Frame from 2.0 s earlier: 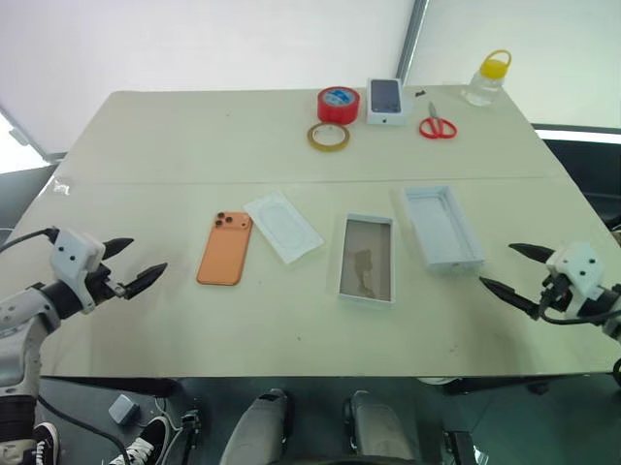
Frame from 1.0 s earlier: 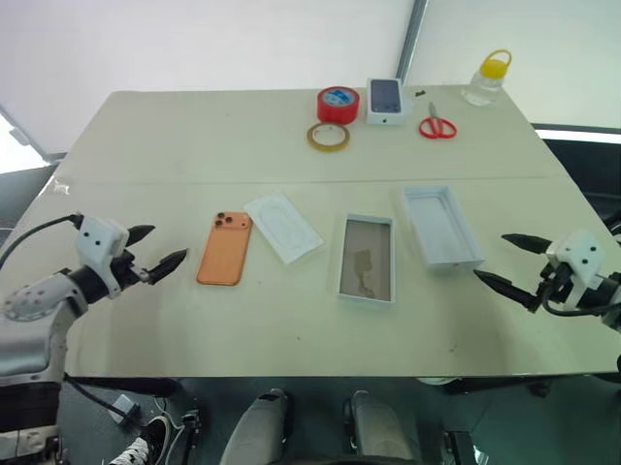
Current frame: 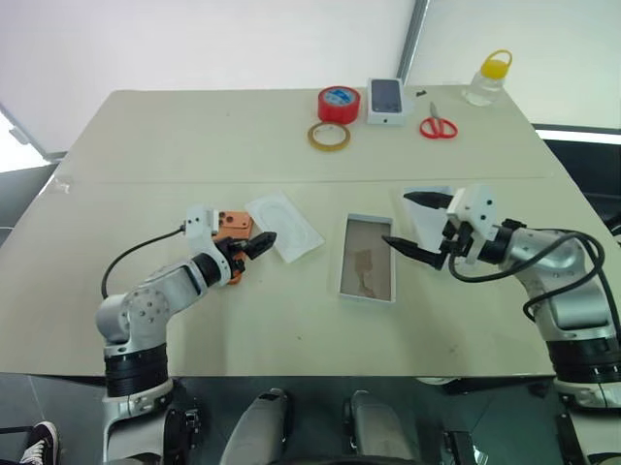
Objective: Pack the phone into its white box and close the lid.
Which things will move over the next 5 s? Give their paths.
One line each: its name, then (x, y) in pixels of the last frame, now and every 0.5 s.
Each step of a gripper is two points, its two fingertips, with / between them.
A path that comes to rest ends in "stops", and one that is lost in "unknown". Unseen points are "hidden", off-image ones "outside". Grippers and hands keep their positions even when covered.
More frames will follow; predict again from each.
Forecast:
white insert tray: (283, 227) (286, 227) (296, 223) (306, 222) (308, 222) (314, 222) (320, 222) (305, 228) (299, 224) (303, 202) (312, 214)
white box base with brown interior: (367, 259) (369, 259) (369, 259) (367, 259) (369, 259) (375, 261) (375, 261) (376, 262) (376, 262) (348, 243) (330, 241)
left gripper: (250, 241)/(277, 233) (287, 232)/(297, 226) (289, 238)/(293, 233) (287, 236)/(290, 232) (288, 234)/(292, 227) (294, 234)/(298, 227) (298, 238)/(302, 227) (283, 233)/(286, 230) (276, 229)/(279, 226) (279, 210)/(282, 208) (287, 222)/(290, 220)
right gripper: (403, 196)/(381, 236) (400, 195)/(378, 236) (400, 193)/(377, 234) (401, 194)/(378, 234) (400, 194)/(378, 234) (400, 193)/(377, 234) (403, 195)/(378, 234) (370, 225)/(352, 268) (364, 281)/(360, 303) (335, 280)/(333, 288) (331, 262)/(326, 286)

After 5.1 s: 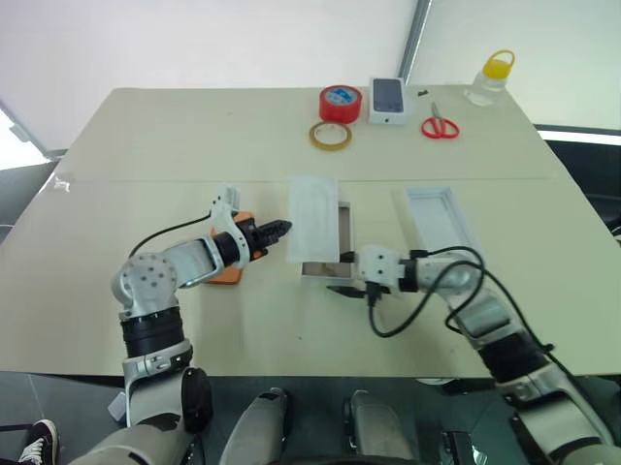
white insert tray: (313, 219) (318, 230) (325, 239) stops
left gripper: (289, 226)/(292, 224) (297, 235)/(301, 232) (308, 240)/(312, 235) (283, 233)/(295, 235) (248, 225)/(269, 236) (219, 218)/(247, 235) (212, 233)/(229, 237) (208, 246)/(217, 239) (217, 250)/(227, 243) (225, 253)/(233, 247) (230, 255)/(235, 252)
right gripper: (332, 258)/(326, 287) (369, 246)/(363, 275) (392, 233)/(381, 261) (371, 232)/(364, 253) (344, 242)/(342, 252) (321, 249)/(323, 252) (276, 249)/(277, 252) (240, 249)/(241, 253) (242, 251)/(243, 255) (246, 251)/(247, 255) (249, 249)/(250, 254)

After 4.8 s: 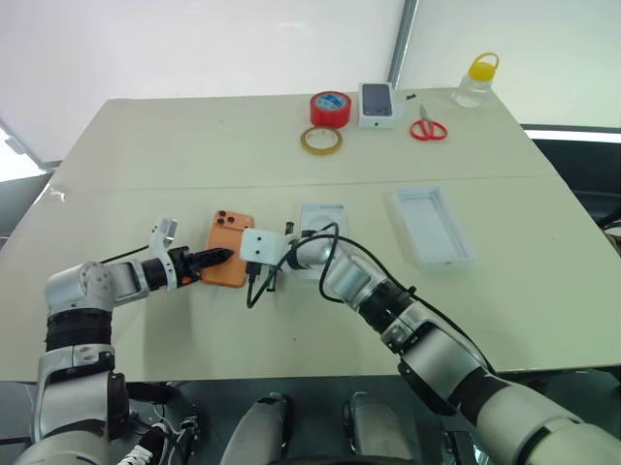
orange phone: (228, 248) (230, 247) (235, 236) (238, 221) (241, 218) (244, 217) (255, 214) (273, 212) (292, 222) (305, 241) (304, 245)
white insert tray: (323, 241) (321, 242) (322, 241) (322, 241) (322, 242) (322, 242) (309, 244) (303, 246) stops
white box base with brown interior: (323, 243) (321, 243) (322, 242) (322, 242) (322, 243) (322, 244) (309, 246) (303, 248) stops
left gripper: (229, 255)/(234, 252) (231, 256)/(235, 253) (235, 245)/(239, 241) (239, 230)/(243, 225) (242, 226)/(246, 221) (244, 226)/(247, 221) (255, 222)/(259, 217) (274, 220)/(278, 216) (290, 227)/(296, 221) (291, 230)/(302, 218) (288, 233)/(296, 222)
right gripper: (247, 252)/(248, 256) (252, 245)/(252, 253) (284, 232)/(278, 257) (311, 256)/(308, 289) (316, 270)/(315, 290) (316, 278)/(316, 283) (299, 279)/(298, 290) (328, 256)/(323, 281) (362, 234)/(353, 265) (362, 227)/(352, 257) (360, 226)/(351, 254)

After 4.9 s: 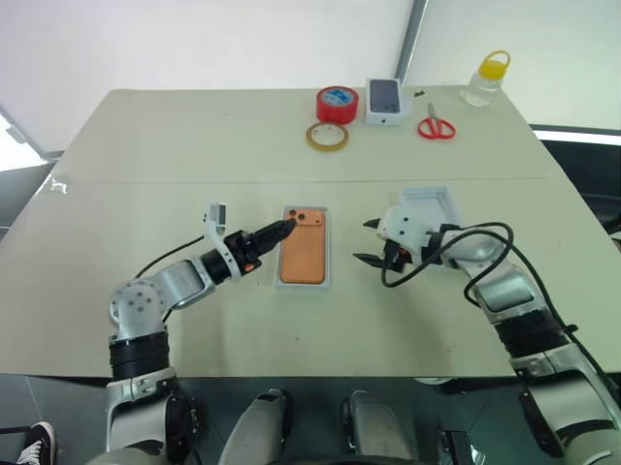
orange phone: (303, 245) (308, 246) (312, 246) (355, 245) (372, 247) (374, 249) (371, 248) (368, 246) stops
white insert tray: (303, 246) (307, 247) (311, 247) (355, 246) (372, 248) (374, 250) (372, 249) (369, 247) stops
white box base with brown interior: (303, 248) (307, 248) (311, 249) (356, 248) (372, 250) (374, 252) (373, 251) (370, 249) stops
white box lid with phone picture: (441, 228) (444, 229) (447, 230) (455, 233) (454, 233) (452, 232) (448, 230) (444, 228) stops
left gripper: (288, 232)/(297, 220) (287, 239)/(293, 231) (285, 247)/(289, 242) (326, 248)/(330, 243) (340, 251)/(345, 246) (342, 252)/(346, 247) (318, 238)/(326, 238) (287, 213)/(311, 242) (279, 202)/(302, 235) (275, 213)/(293, 251) (274, 222)/(288, 263)
right gripper: (362, 224)/(352, 255) (351, 236)/(345, 253) (340, 248)/(338, 251) (382, 242)/(380, 245) (396, 240)/(396, 244) (399, 244)/(398, 248) (418, 237)/(412, 240) (431, 202)/(409, 224) (432, 192)/(426, 187) (414, 217)/(408, 217) (399, 235)/(393, 237)

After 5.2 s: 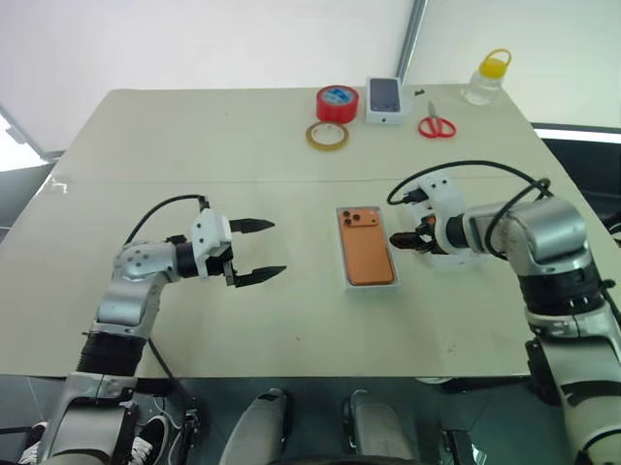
white box lid with phone picture: (442, 228) (448, 227) (446, 226) (447, 225) (445, 212) (421, 165) (380, 168) (345, 203) (310, 238) (316, 234) (331, 236)
left gripper: (276, 225)/(287, 267) (276, 225)/(289, 266) (278, 224)/(293, 264) (281, 225)/(297, 265) (280, 224)/(298, 263) (273, 213)/(294, 249) (270, 208)/(291, 240) (266, 205)/(288, 233) (263, 202)/(285, 226) (291, 242)/(297, 238) (315, 239)/(321, 234)
right gripper: (394, 237)/(389, 240) (401, 213)/(396, 215) (409, 232)/(406, 235) (410, 235)/(406, 239) (409, 217)/(407, 219) (400, 175)/(397, 175) (370, 175)/(366, 174) (338, 210)/(334, 209) (307, 245)/(303, 244) (311, 233)/(307, 231) (335, 225)/(330, 220)

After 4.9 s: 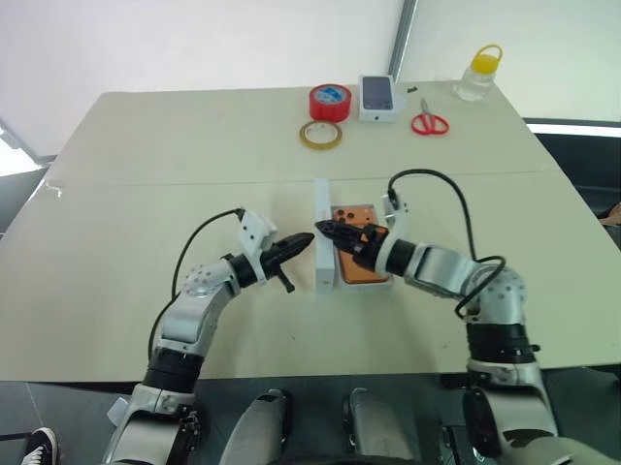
white box lid with phone picture: (325, 235) (354, 238) (357, 240) (360, 242) (364, 243) (367, 243) (369, 242) (368, 245) stops
left gripper: (309, 240)/(314, 235) (340, 234)/(346, 229) (335, 239)/(341, 233) (331, 243)/(336, 238) (329, 246)/(334, 241) (332, 244)/(337, 239) (335, 241)/(340, 236) (334, 242)/(339, 237) (339, 236)/(344, 231) (343, 230)/(349, 225) (333, 228)/(348, 239)
right gripper: (319, 228)/(314, 224) (399, 213)/(392, 204) (396, 220)/(390, 213) (393, 228)/(389, 222) (392, 233)/(389, 230) (395, 233)/(392, 230) (398, 234)/(395, 231) (396, 241)/(394, 237) (392, 237)/(389, 233) (387, 233)/(383, 229) (391, 228)/(380, 236)

